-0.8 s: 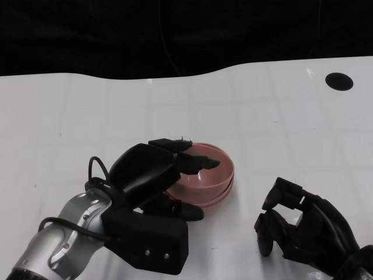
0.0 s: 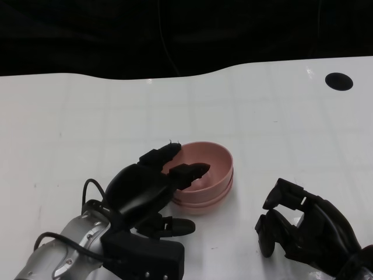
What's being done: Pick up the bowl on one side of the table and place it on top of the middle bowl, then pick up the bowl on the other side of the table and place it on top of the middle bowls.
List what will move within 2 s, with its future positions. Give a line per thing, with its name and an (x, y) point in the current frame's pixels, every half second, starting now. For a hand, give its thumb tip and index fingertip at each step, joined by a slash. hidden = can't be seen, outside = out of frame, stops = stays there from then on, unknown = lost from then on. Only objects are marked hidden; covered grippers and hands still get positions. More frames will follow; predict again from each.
hand on the left: (195, 228)/(210, 167) (200, 223)/(214, 158) (188, 186)/(199, 133) (136, 199)/(130, 161) (76, 218)/(98, 245)
hand on the right: (270, 211)/(267, 257) (272, 211)/(269, 257) (273, 210)/(270, 256) (280, 209)/(277, 255) (289, 208)/(286, 254)

